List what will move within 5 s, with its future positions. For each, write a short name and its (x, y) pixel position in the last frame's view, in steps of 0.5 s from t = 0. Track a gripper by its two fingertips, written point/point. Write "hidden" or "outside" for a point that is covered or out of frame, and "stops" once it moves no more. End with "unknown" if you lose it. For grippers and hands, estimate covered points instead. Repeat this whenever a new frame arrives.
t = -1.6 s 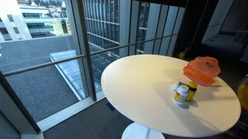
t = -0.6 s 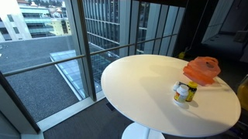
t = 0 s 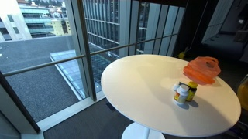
gripper: outside/(240, 30) (242, 38)/(229, 38) (235, 43)/(223, 43) (234, 43)/(222, 43) (234, 44)/(221, 44) (228, 49)/(216, 49) (223, 57)/(211, 56) (219, 62)/(207, 62) (216, 65)/(205, 66) (217, 67)/(206, 69) (218, 68)/(207, 70)

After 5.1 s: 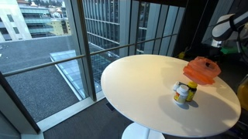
gripper: (217, 69)/(206, 70) (211, 68)/(201, 70) (209, 67)/(200, 69) (207, 67)/(198, 69) (201, 69)/(193, 70) (199, 68)/(191, 69) (199, 68)/(191, 70) (201, 69)/(193, 70) (201, 70)/(194, 71) stops

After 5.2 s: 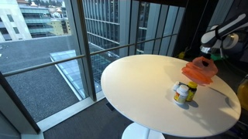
orange plastic bag: (200, 71) (198, 71) (196, 70) (194, 69) (193, 68) (194, 68) (196, 68) (195, 68) (192, 69) stops
gripper: (201, 71)/(194, 72) (200, 72)/(194, 73) (199, 71)/(195, 72) (198, 69)/(194, 69) (196, 64)/(192, 64) (198, 62)/(195, 61) (202, 62)/(199, 62) (199, 63)/(196, 63) (195, 67)/(192, 68) (195, 71)/(191, 71) (196, 69)/(190, 70)

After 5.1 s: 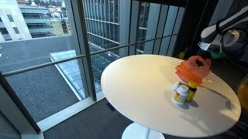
white tube: hidden hidden hidden hidden hidden hidden hidden (197, 67) (201, 68) (205, 68) (207, 68)
gripper: (196, 69)/(190, 70) (195, 70)/(190, 71) (194, 71)/(188, 71) (193, 71)/(187, 72) (192, 72)/(187, 73) (191, 71)/(188, 72) (193, 67)/(190, 67) (197, 67)/(193, 67) (200, 69)/(196, 68) (203, 68)/(200, 67) (205, 69)/(202, 68)

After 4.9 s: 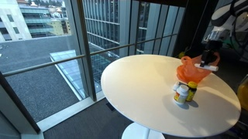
orange plastic bag: (196, 69) (196, 69) (197, 70) (197, 71) (200, 72) (200, 72) (200, 72) (198, 72) stops
white tube: (207, 67) (208, 70) (208, 73) (209, 75) (211, 82) (210, 86) (209, 87) (208, 86) stops
gripper: (204, 68)/(202, 67) (205, 70)/(203, 70) (207, 69)/(206, 69) (206, 73)/(205, 74) (206, 80)/(206, 83) (205, 83)/(205, 86) (205, 77)/(203, 82) (201, 69)/(198, 73) (203, 64)/(200, 67) (210, 63)/(208, 65) (216, 67)/(214, 69)

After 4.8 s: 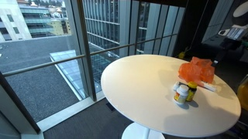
gripper: (214, 65)/(212, 67) (215, 72)/(213, 75) (214, 74)/(212, 77) (214, 76)/(211, 80) (214, 82)/(212, 87) (215, 84)/(213, 90) (216, 82)/(214, 87) (220, 81)/(217, 86) (217, 83)/(213, 87) (214, 83)/(207, 86) (210, 82)/(204, 85)

